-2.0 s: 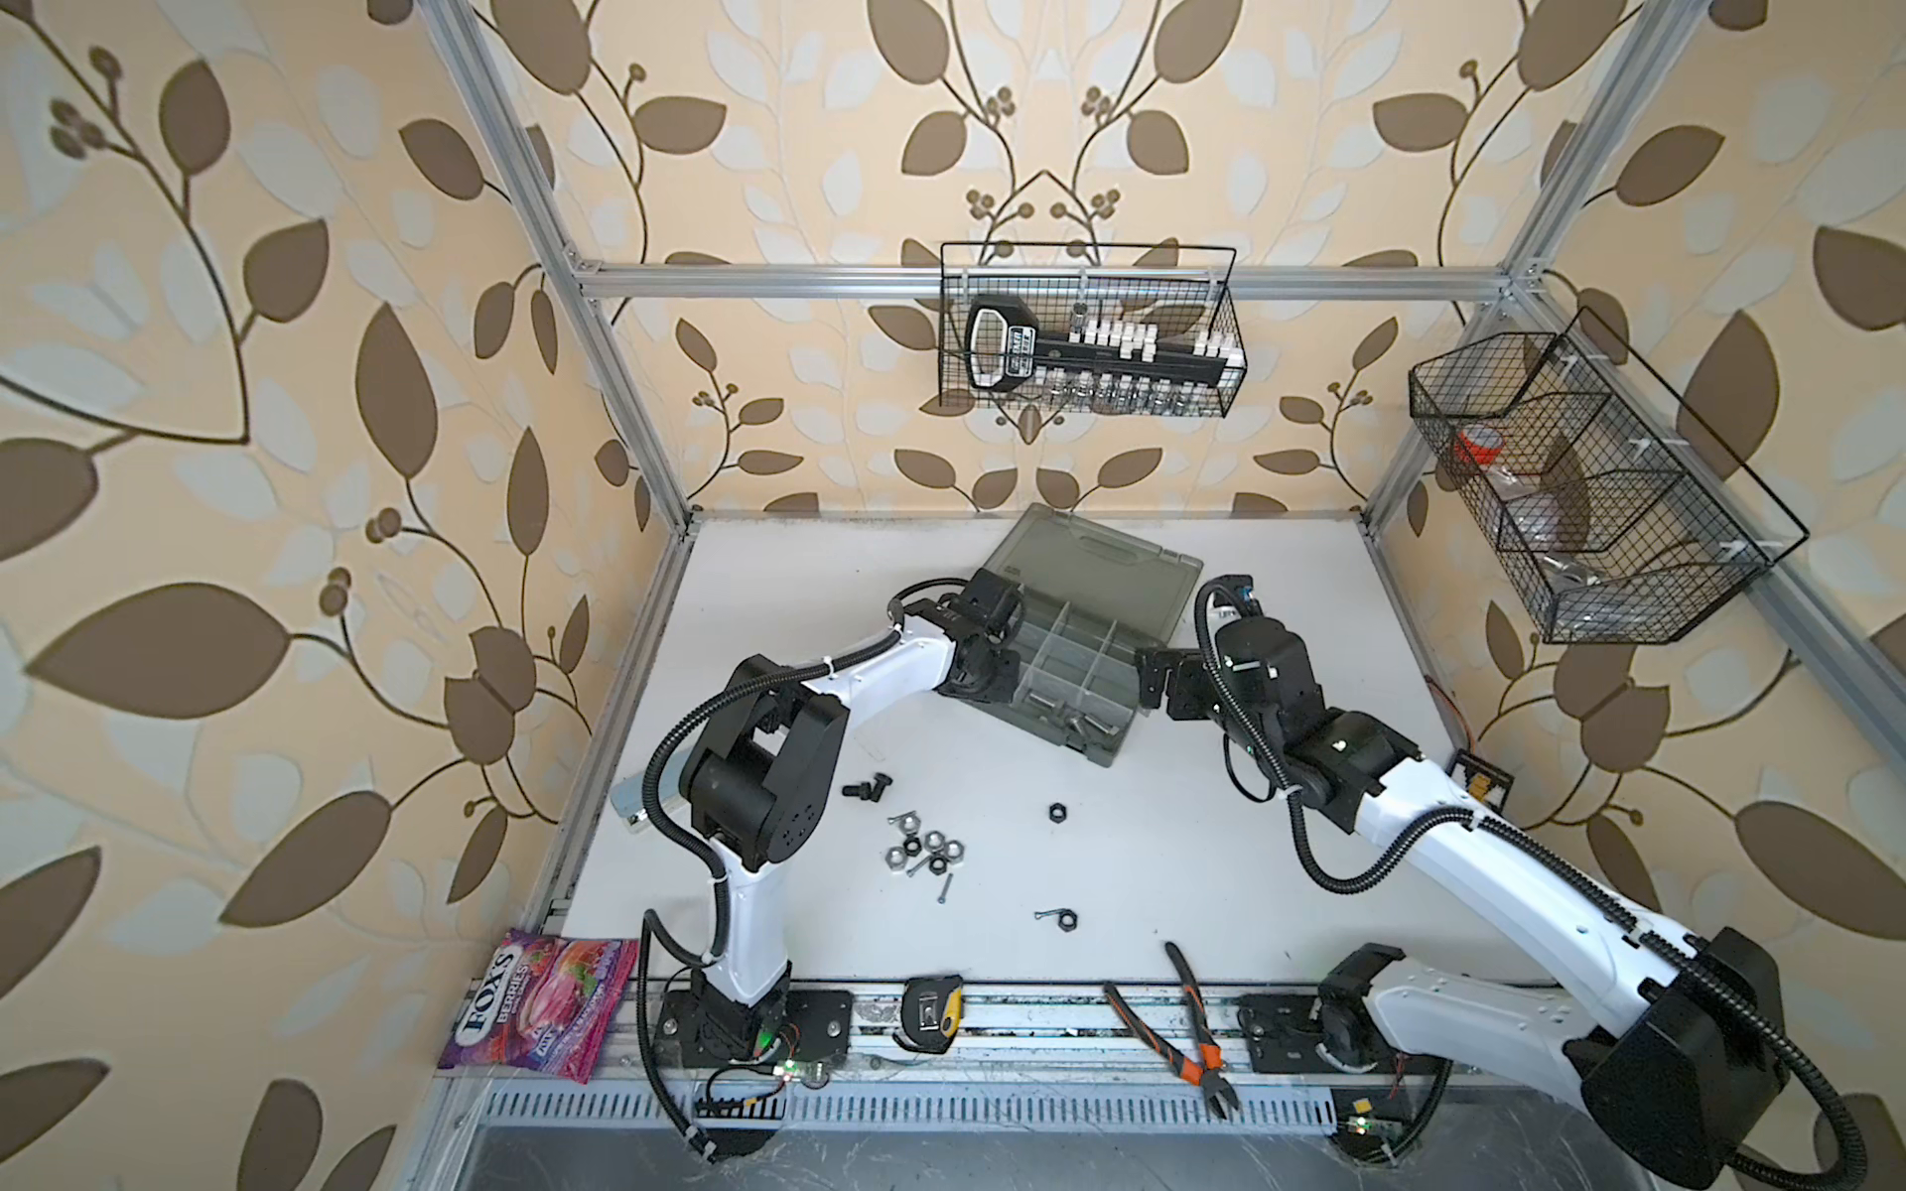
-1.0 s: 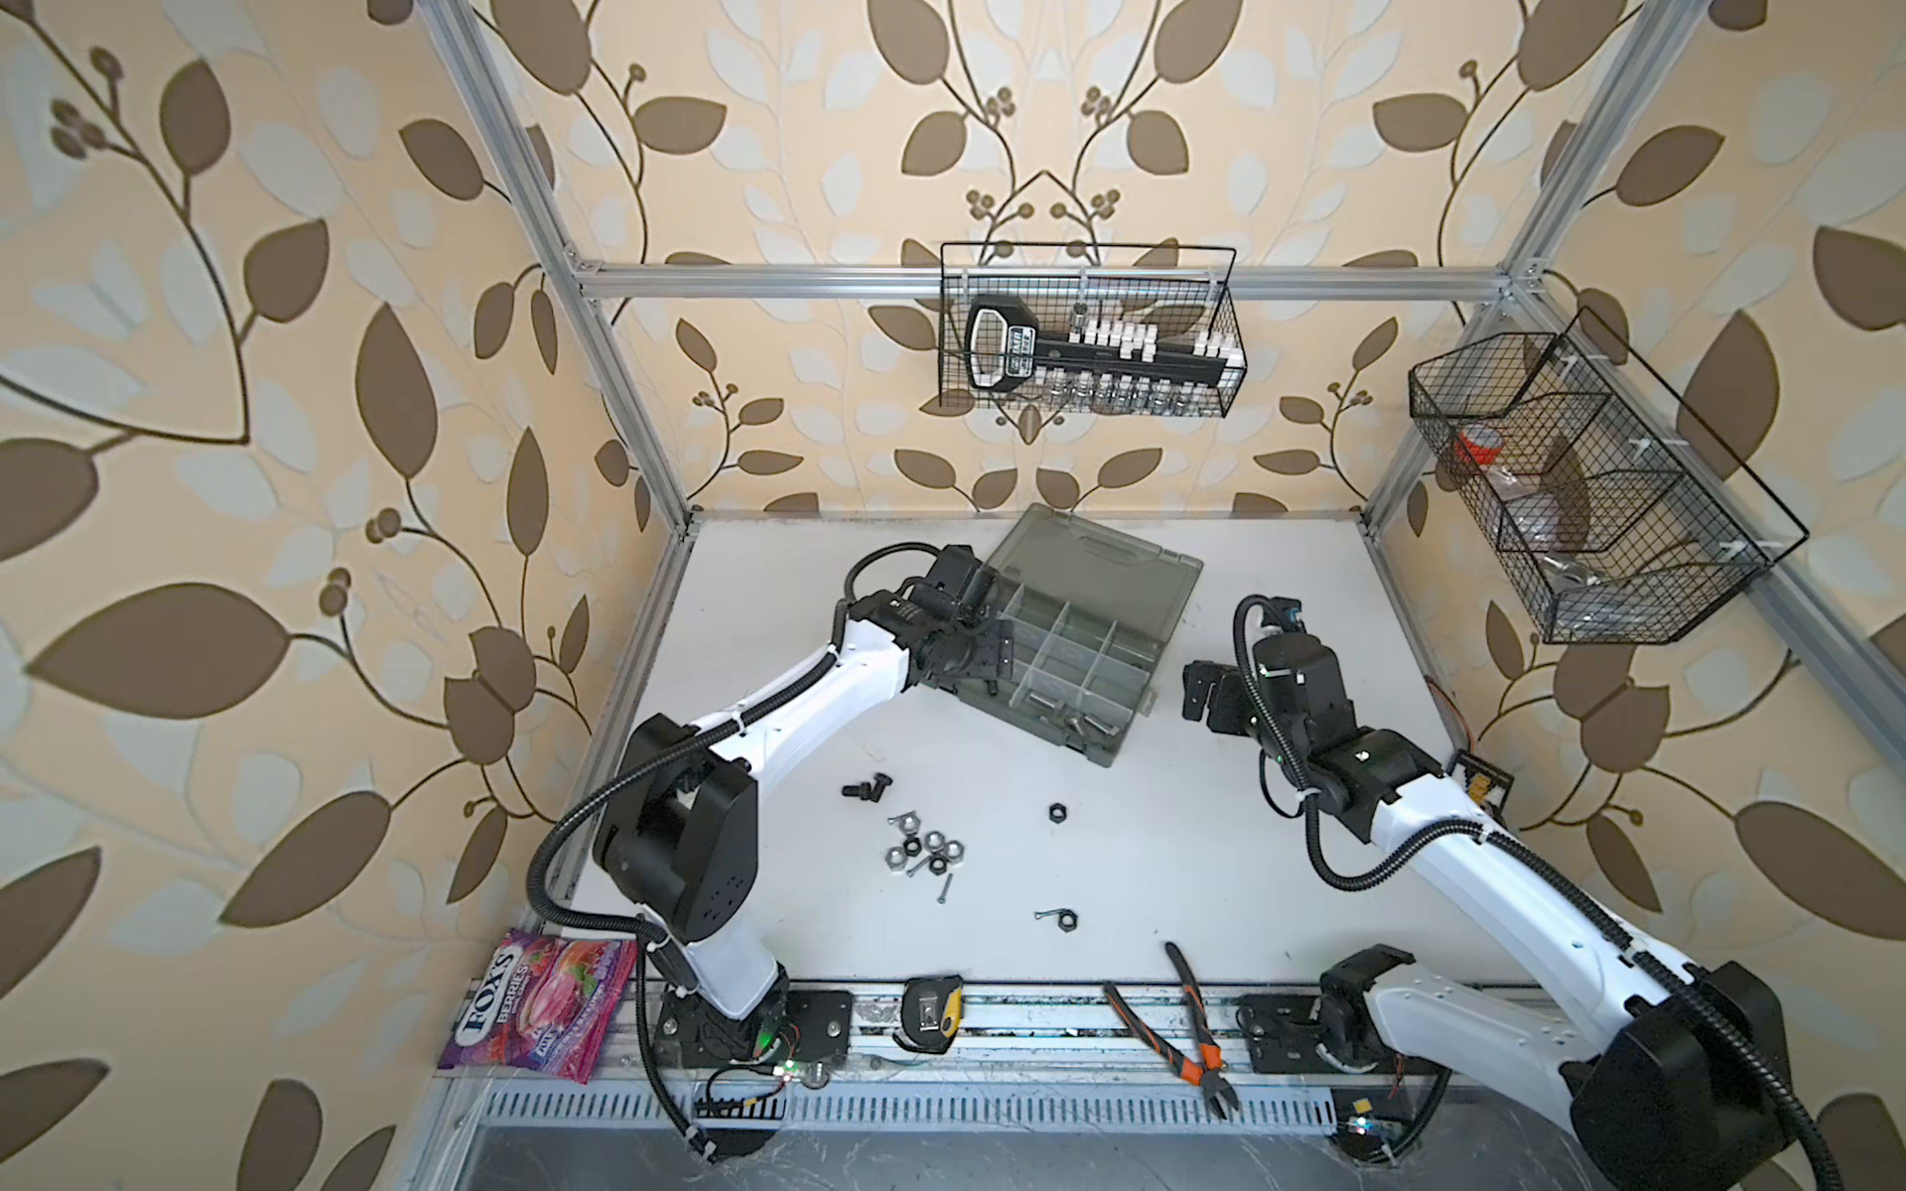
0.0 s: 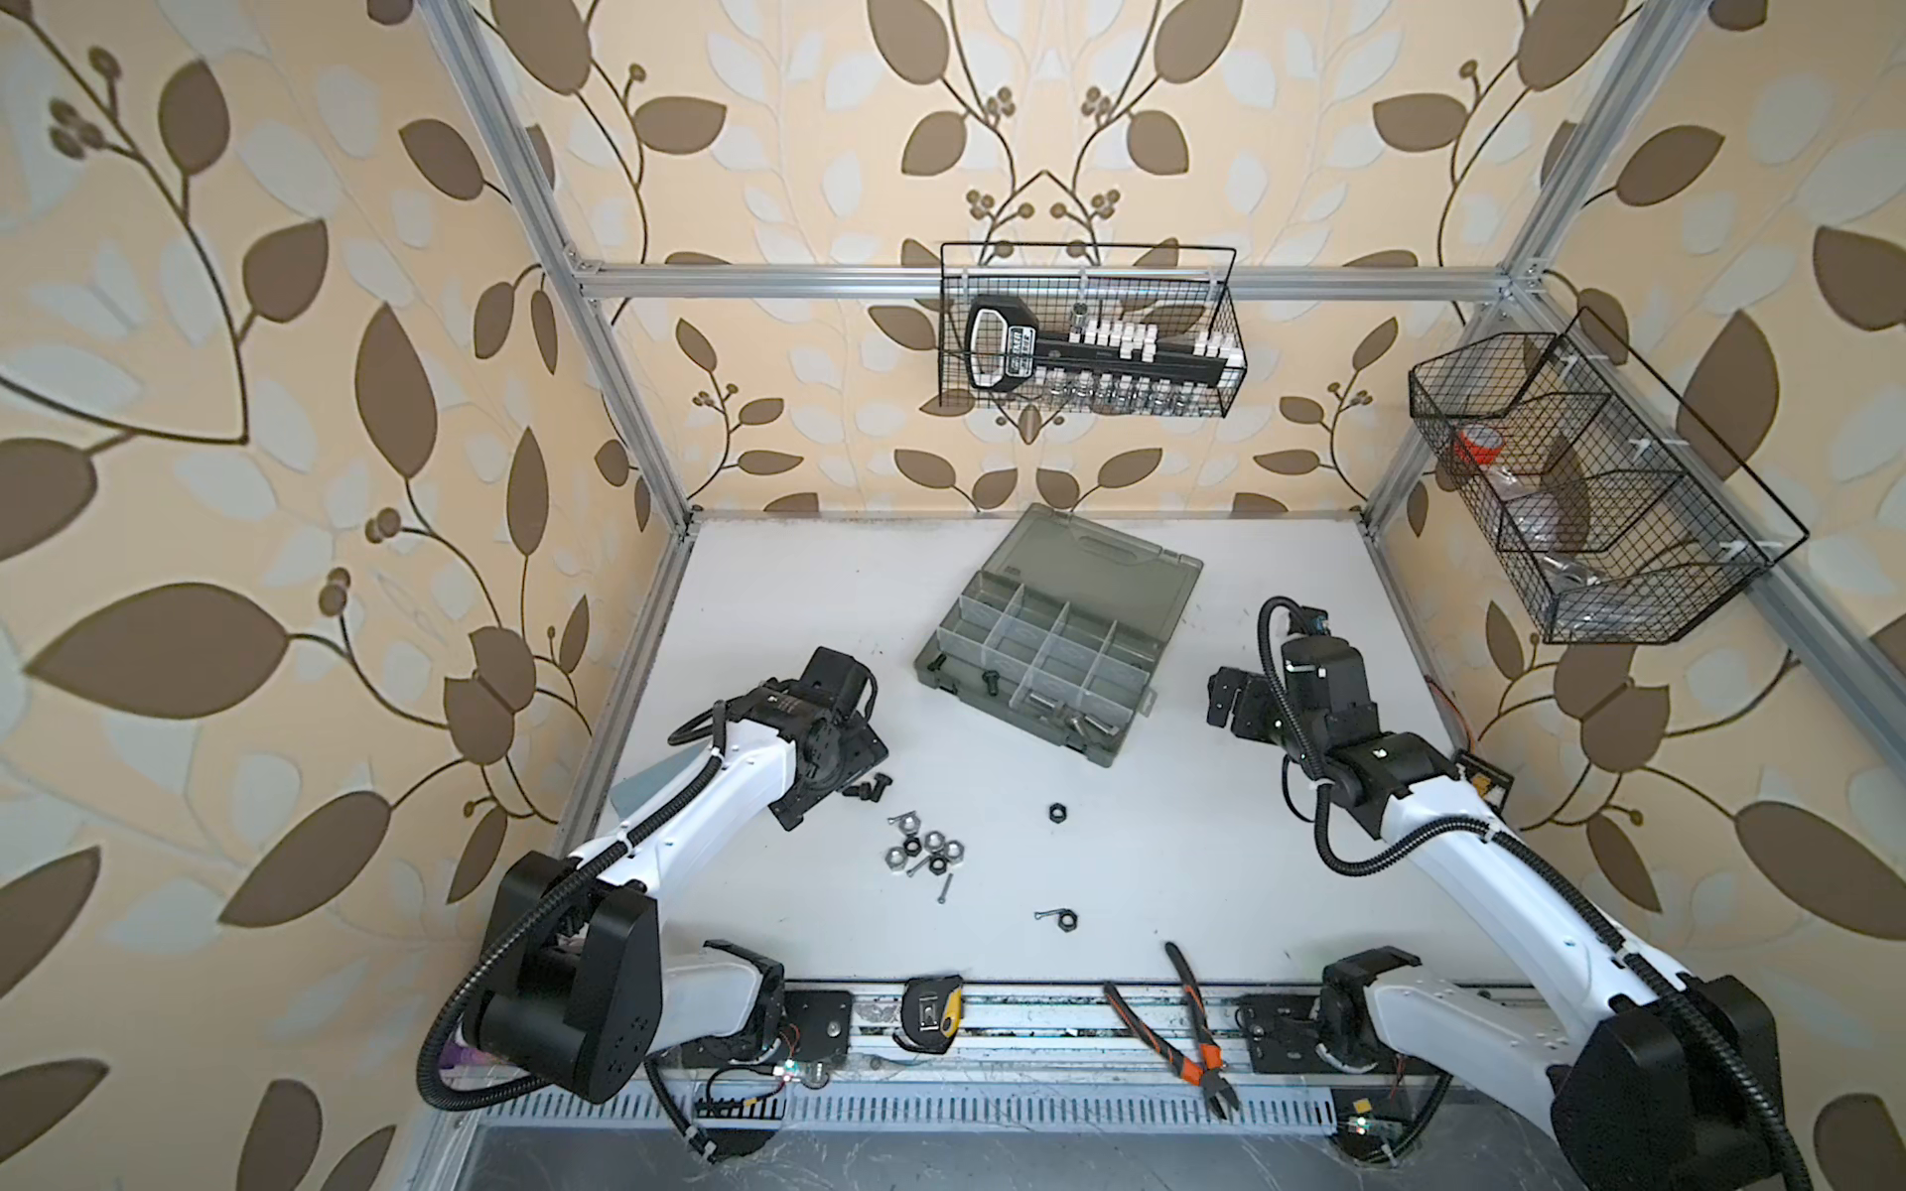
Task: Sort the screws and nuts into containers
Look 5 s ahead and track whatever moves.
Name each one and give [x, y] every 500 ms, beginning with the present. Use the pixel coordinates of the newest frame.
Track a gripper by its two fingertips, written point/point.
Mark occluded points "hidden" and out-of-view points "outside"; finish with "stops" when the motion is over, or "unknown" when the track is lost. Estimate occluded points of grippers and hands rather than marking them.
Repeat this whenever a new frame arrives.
black bolt: [858, 792] [858, 792] [858, 792] [858, 792] [858, 792] [859, 792] [861, 792] [870, 747] hidden hidden [971, 676]
robot's left gripper: [800, 803]/[862, 756] [801, 805]/[845, 757] [820, 808]/[850, 769] [837, 798]/[854, 771] [841, 798]/[854, 778] [851, 800]/[861, 785] [851, 797]/[856, 790] [890, 708]/[895, 702] [968, 665]/[973, 660] [968, 669]/[980, 659] [962, 672]/[989, 649]

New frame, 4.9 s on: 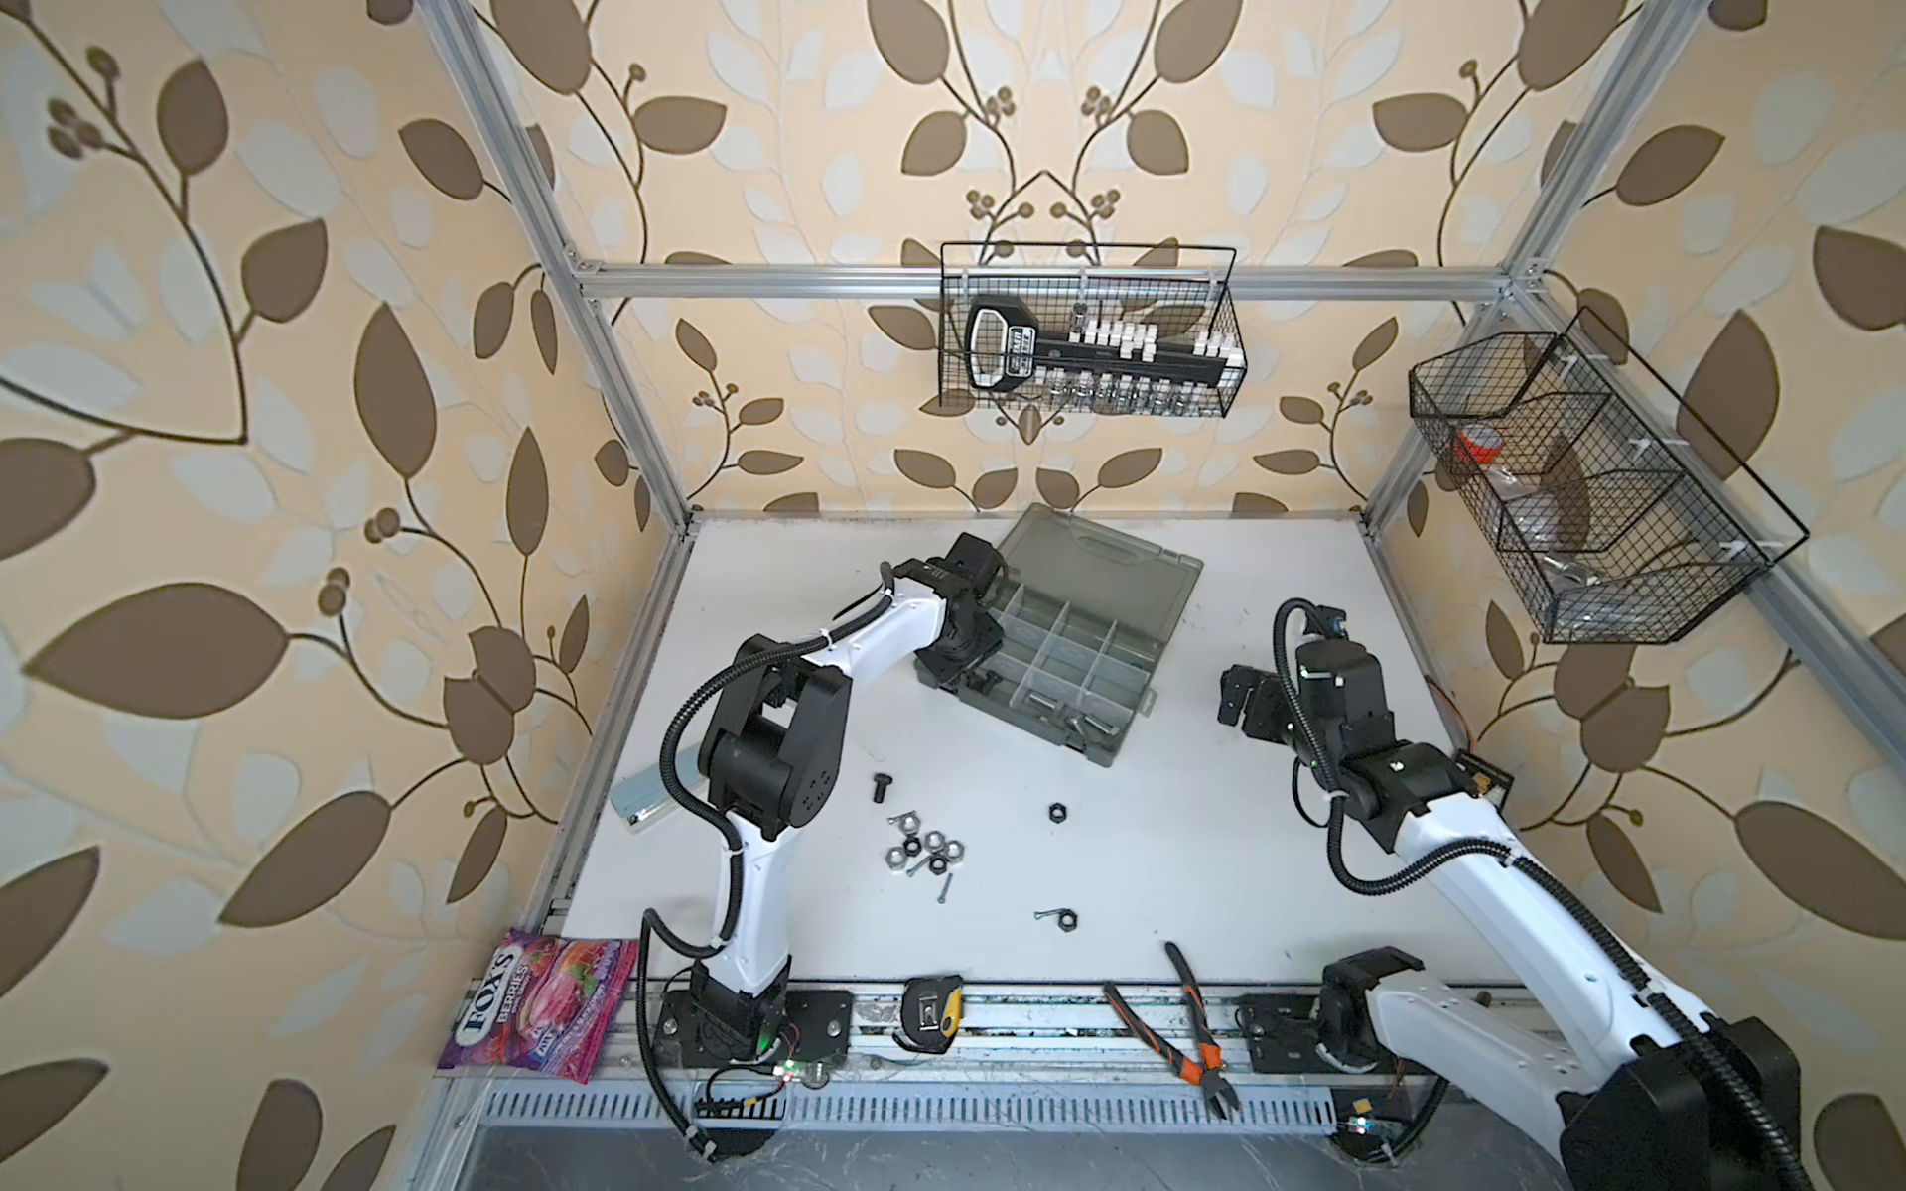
robot's left gripper: [964, 673]/[986, 653] [912, 677]/[972, 649] [869, 753]/[929, 746] [865, 795]/[906, 792] [870, 796]/[898, 794] [883, 791]/[890, 790] [883, 790]/[891, 789] [898, 755]/[905, 754] [919, 721]/[926, 720] [954, 673]/[961, 672] [992, 662]/[999, 661]

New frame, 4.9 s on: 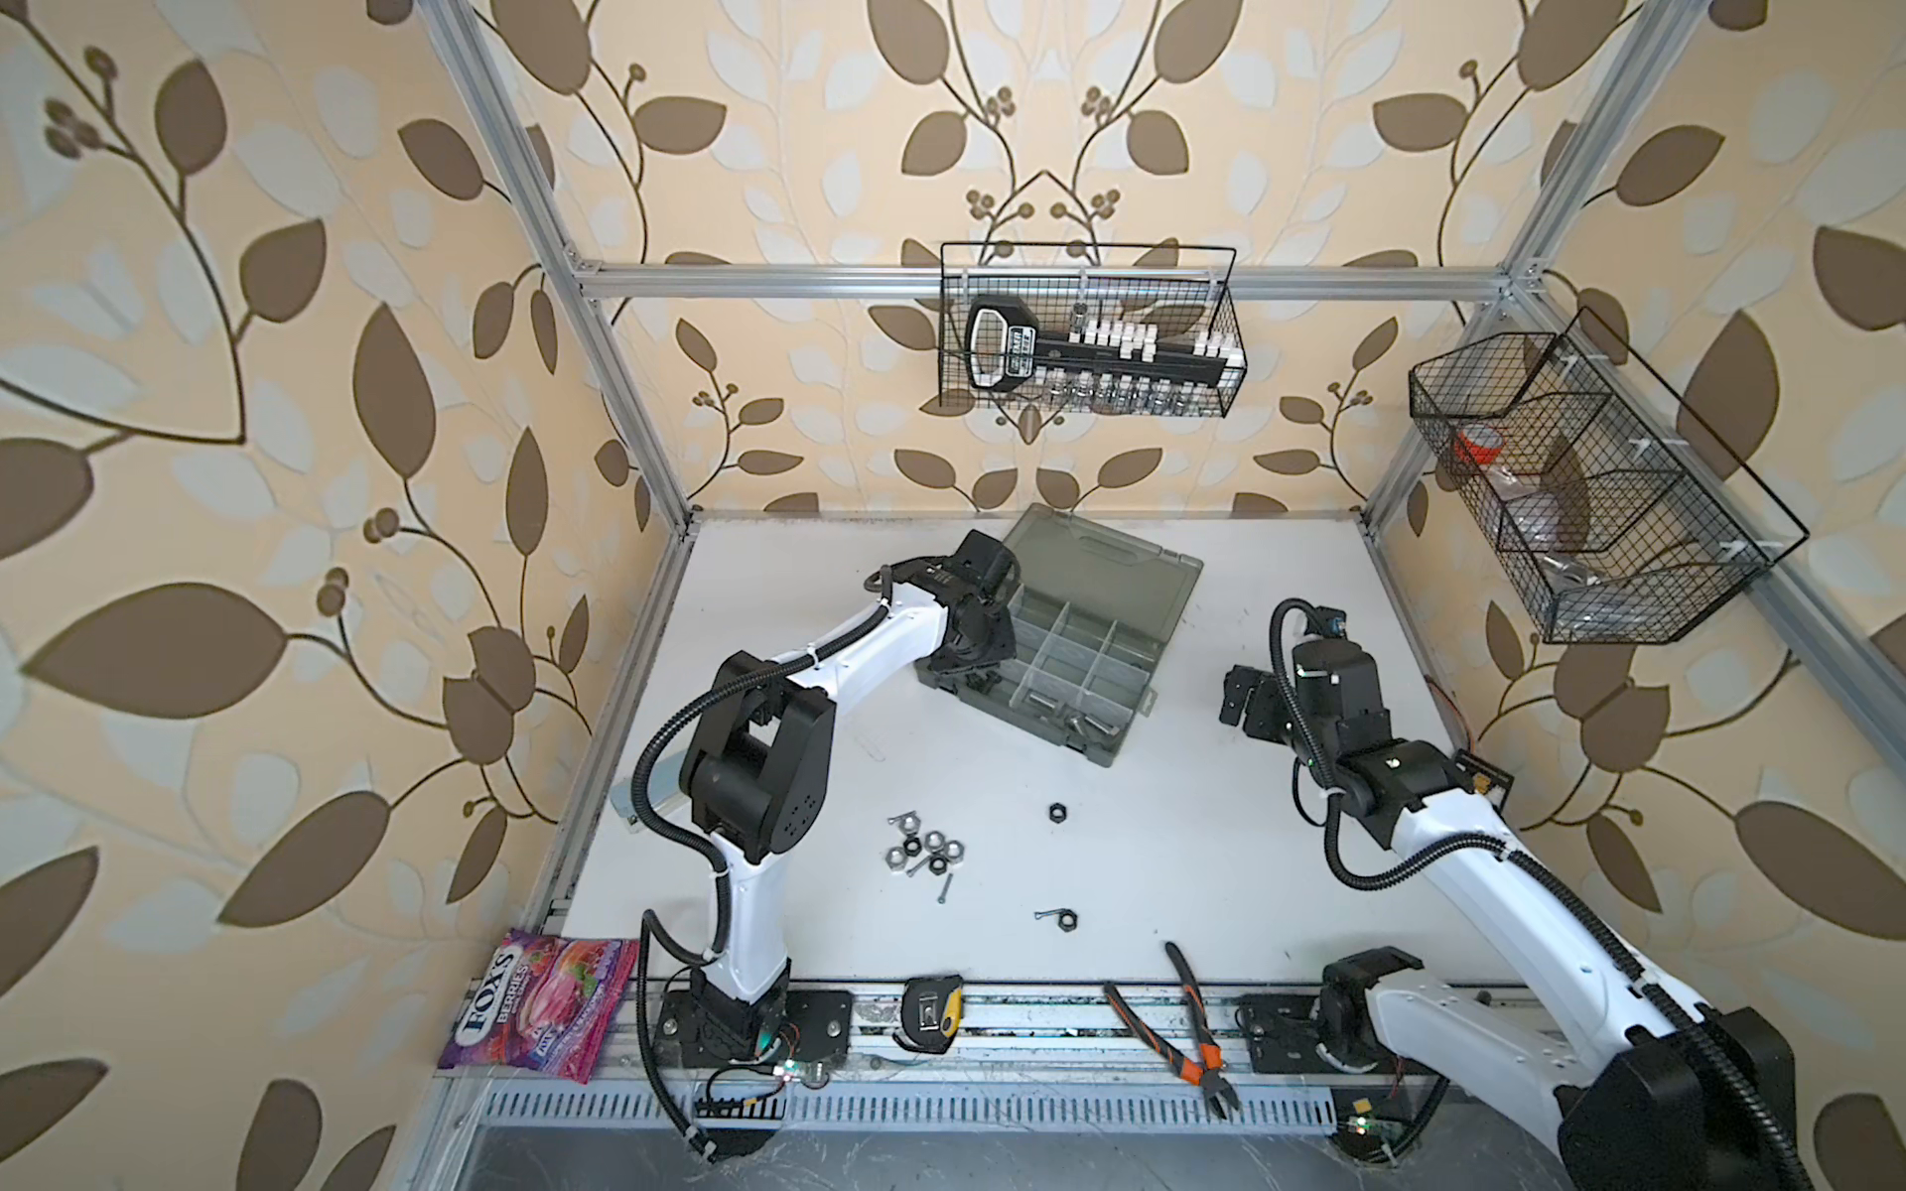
robot's left gripper: [988, 659]/[994, 658] [1002, 678]/[1008, 677] [1001, 681]/[1022, 677] [990, 673]/[1023, 667] [940, 662]/[1012, 645] [838, 724]/[912, 692] [792, 784]/[859, 737] [783, 803]/[846, 749] stops
robot's right gripper: [1228, 679]/[1307, 696] [1230, 679]/[1308, 696] [1229, 679]/[1308, 696] [1227, 679]/[1305, 697] [1224, 676]/[1302, 693] [1181, 704]/[1250, 717] [1075, 773]/[1143, 761] [1034, 812]/[1085, 794] [1038, 814]/[1080, 800] stops

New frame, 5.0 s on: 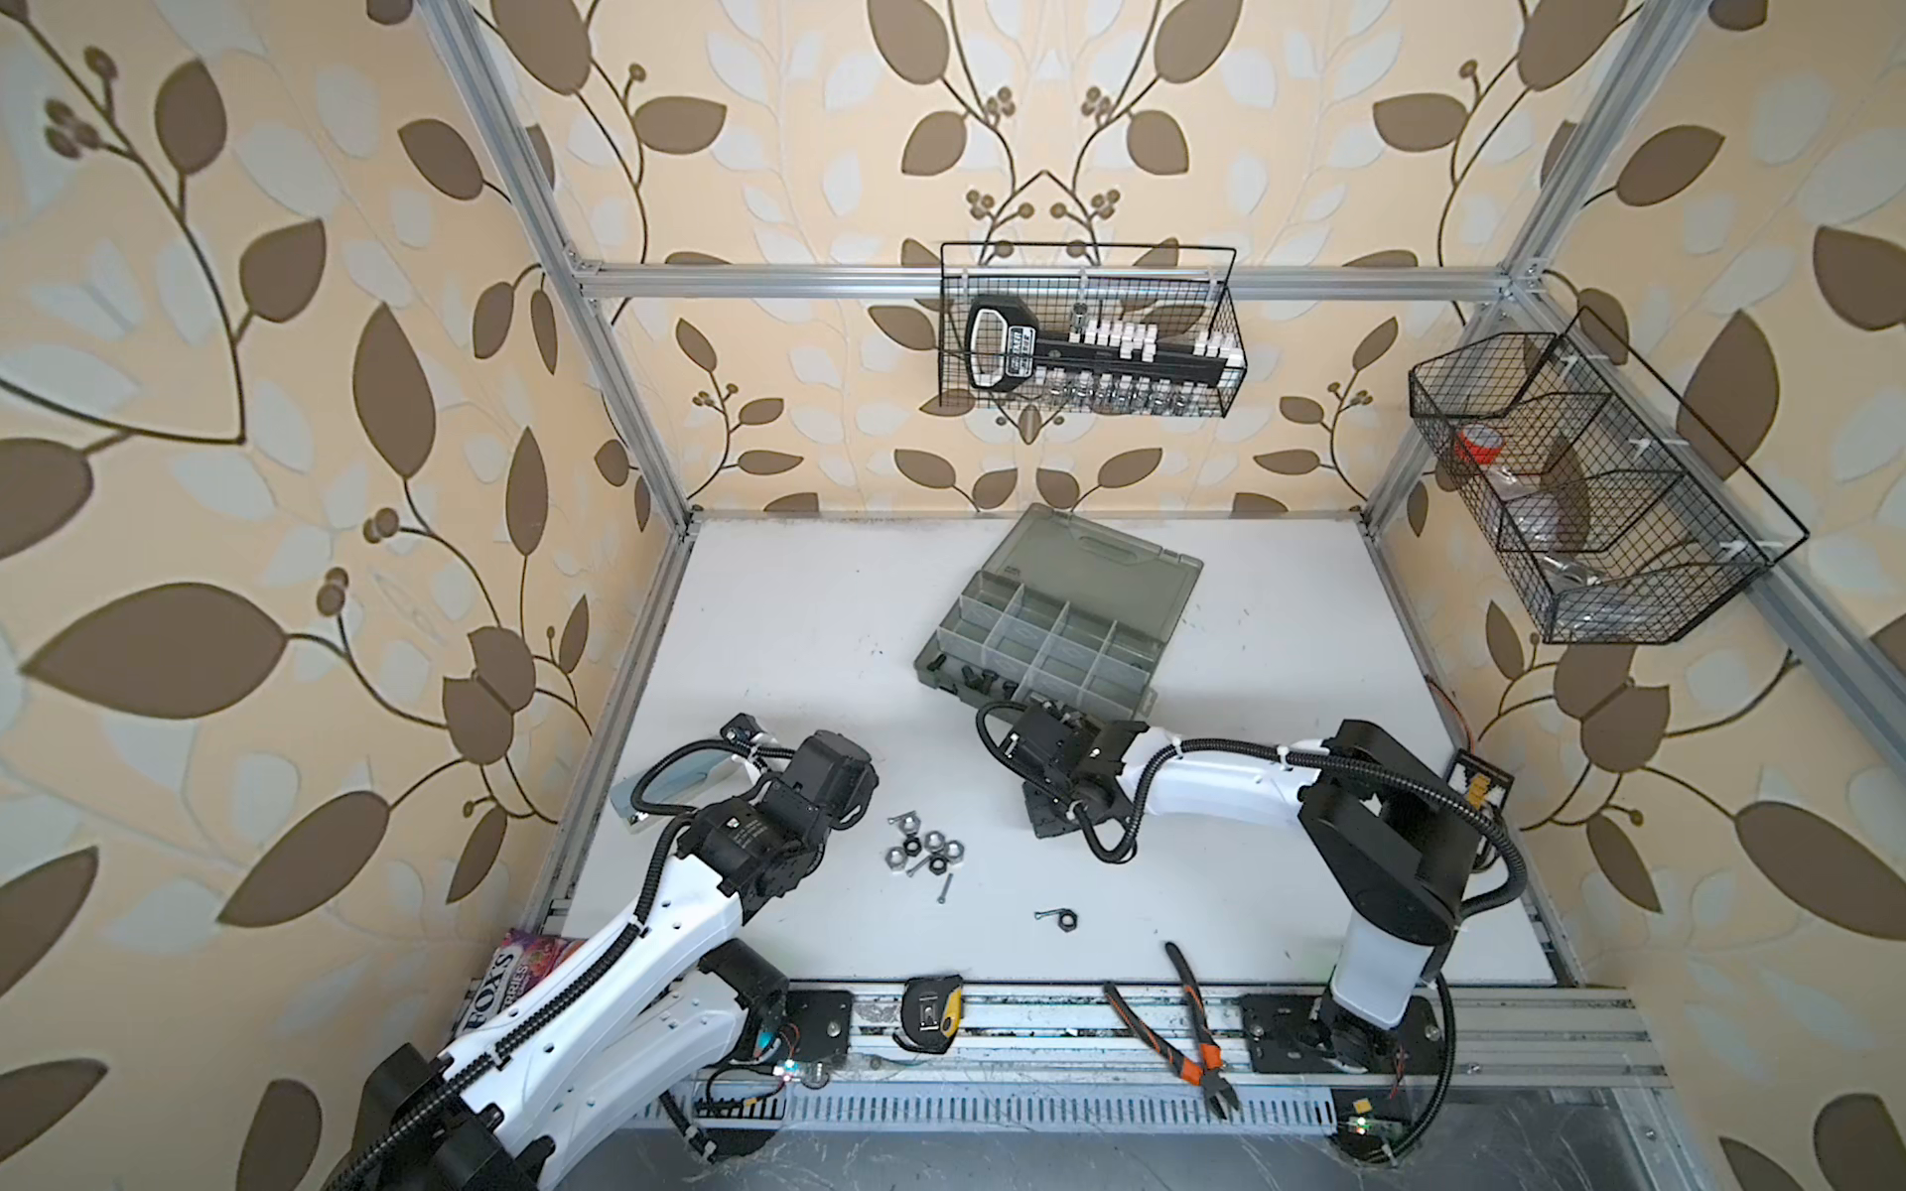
robot's right gripper: [1046, 813]/[1068, 807] [1049, 815]/[1064, 811] [1057, 808]/[1071, 803] [1088, 698]/[1102, 696] [1112, 686]/[1125, 684] [1113, 687]/[1131, 685] [1111, 685]/[1133, 683] [1113, 719]/[1139, 715] [1076, 883]/[1102, 870] [1068, 940]/[1095, 919] [1061, 939]/[1087, 918]

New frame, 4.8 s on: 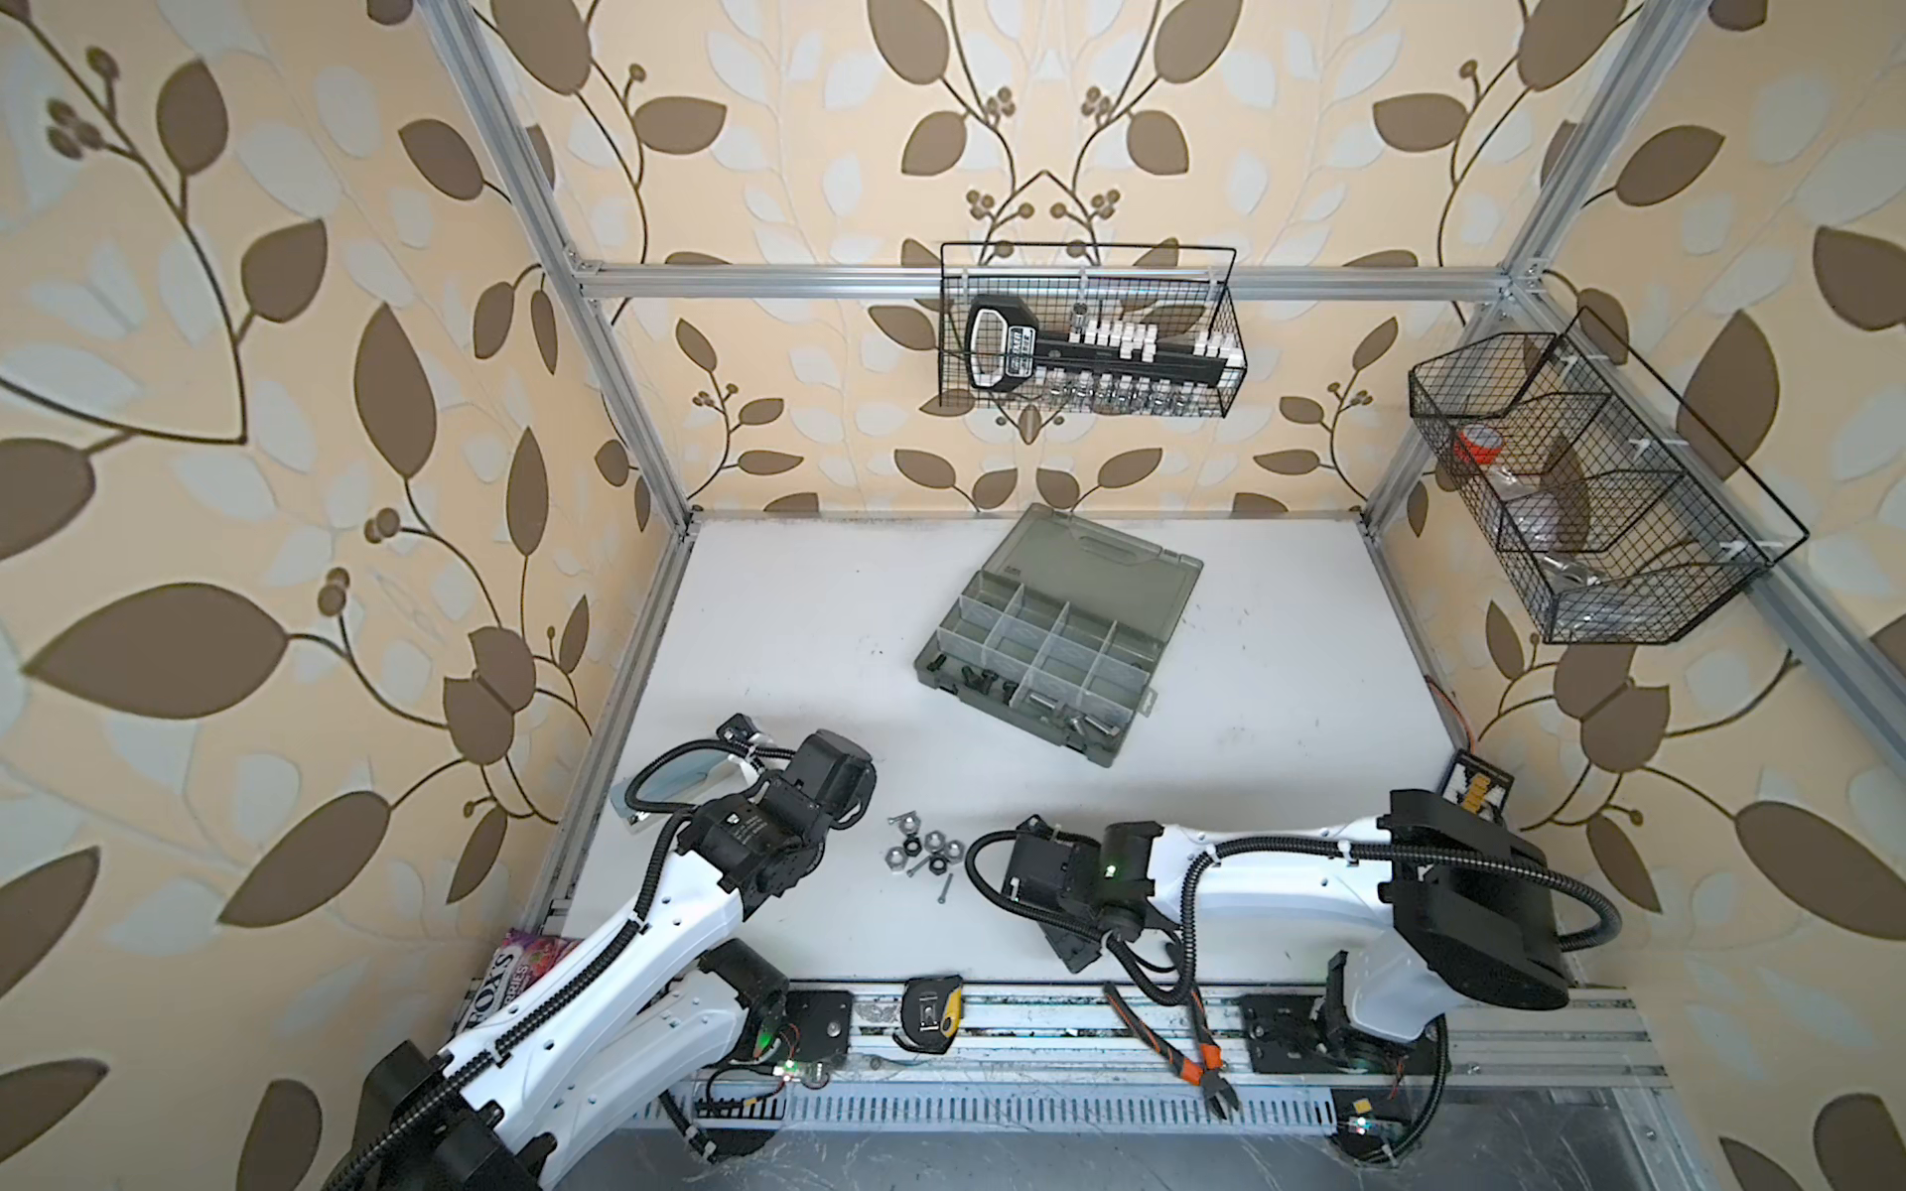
robot's right gripper: [1065, 940]/[1092, 920] [1062, 922]/[1085, 906] [1065, 921]/[1084, 908] [1068, 920]/[1081, 912] [1068, 921]/[1080, 912] [1068, 921]/[1080, 913] [1074, 925]/[1086, 916] [1087, 779]/[1100, 775] [1090, 685]/[1103, 682] [1105, 684]/[1118, 682] [1098, 688]/[1122, 684]

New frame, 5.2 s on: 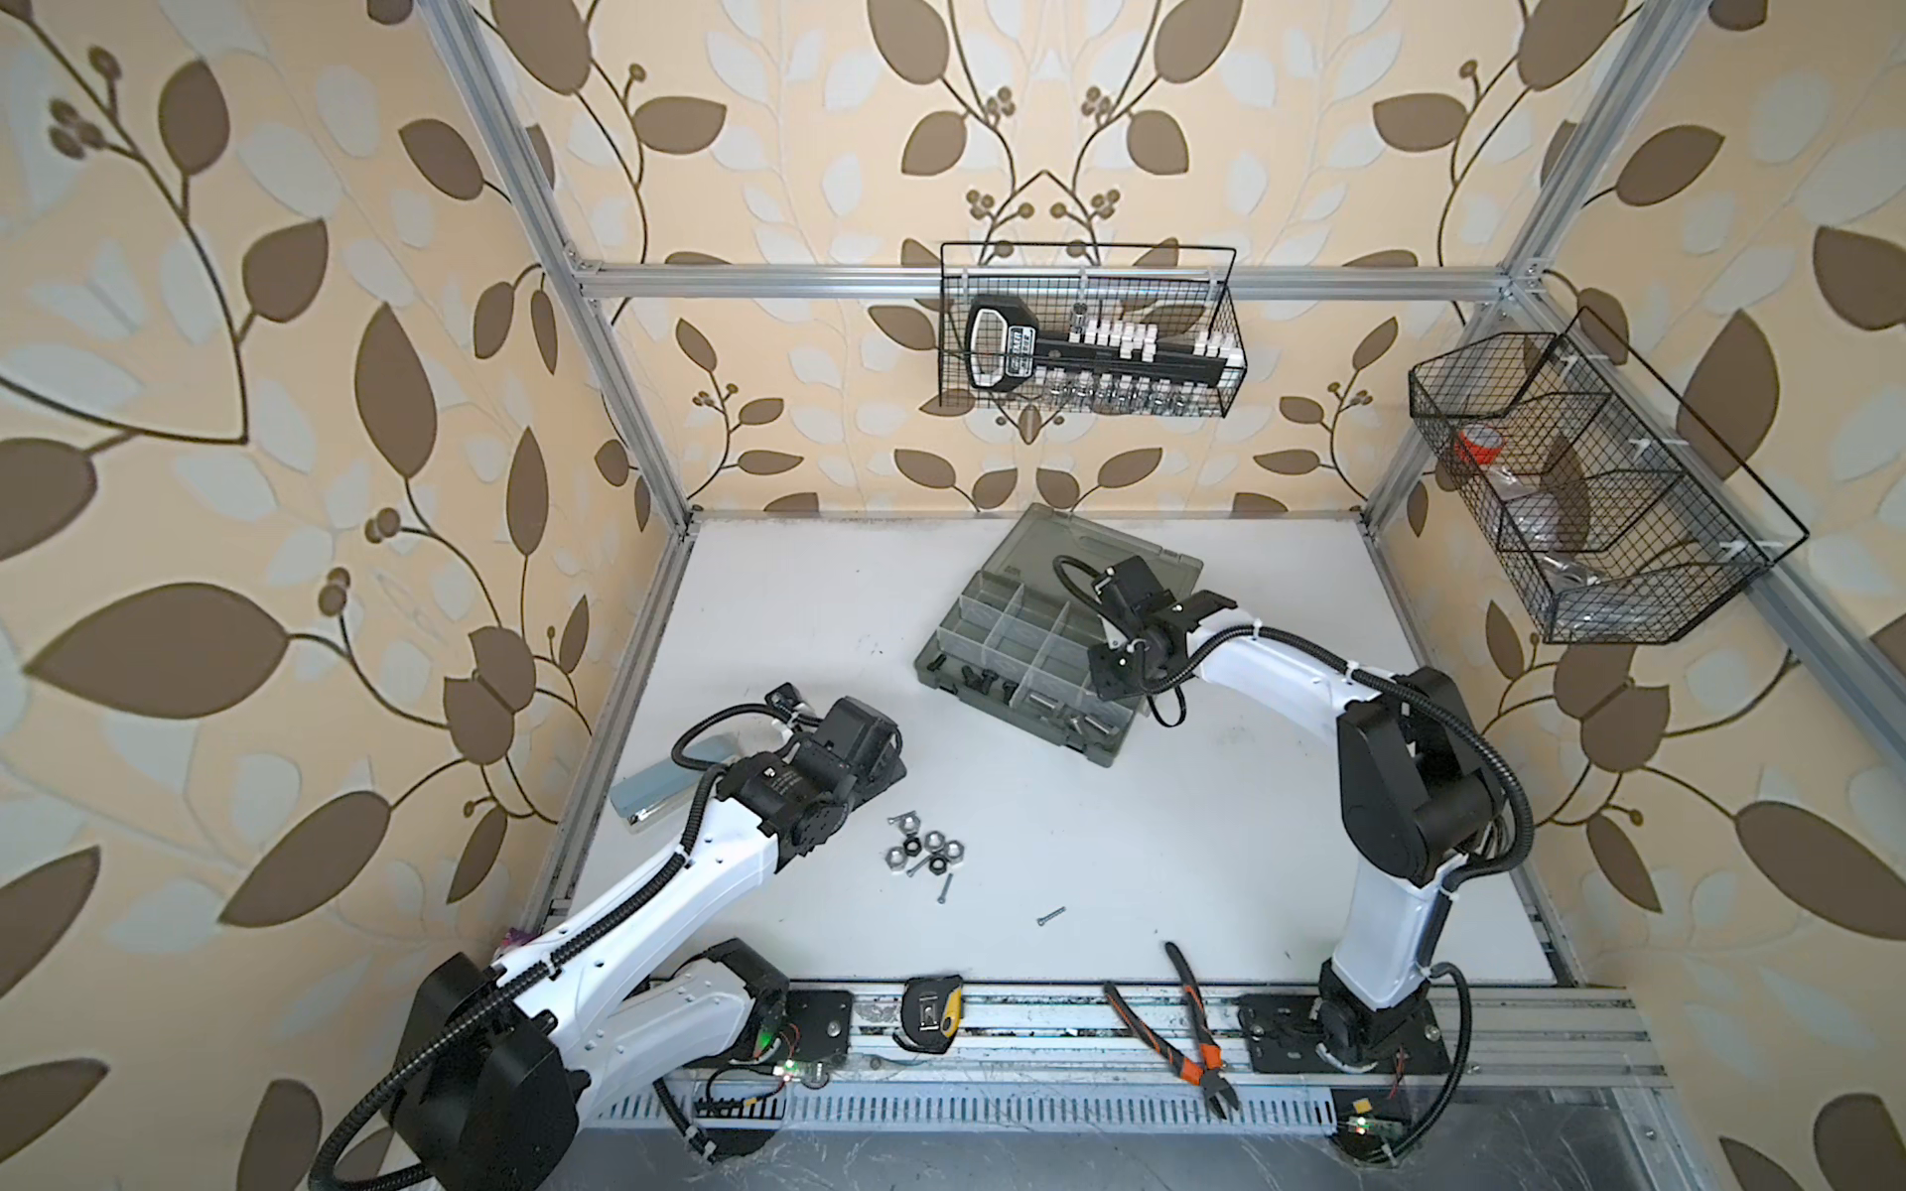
robot's left gripper: [810, 794]/[879, 751] [827, 804]/[898, 766] [858, 830]/[927, 803] [895, 835]/[929, 827] [902, 837]/[921, 834] [900, 842]/[925, 841] [904, 848]/[929, 846] [911, 847]/[926, 846] [921, 816]/[936, 816] [1029, 710]/[1043, 711] [1099, 680]/[1112, 682]
robot's right gripper: [1098, 684]/[1126, 679] [1127, 680]/[1202, 672] [1189, 657]/[1273, 662] [1202, 650]/[1287, 660] [1207, 648]/[1292, 660] [1209, 647]/[1295, 660] [1210, 647]/[1296, 660] [1212, 647]/[1298, 660] [1216, 648]/[1302, 664] [1233, 640]/[1318, 667] [1245, 644]/[1329, 673]

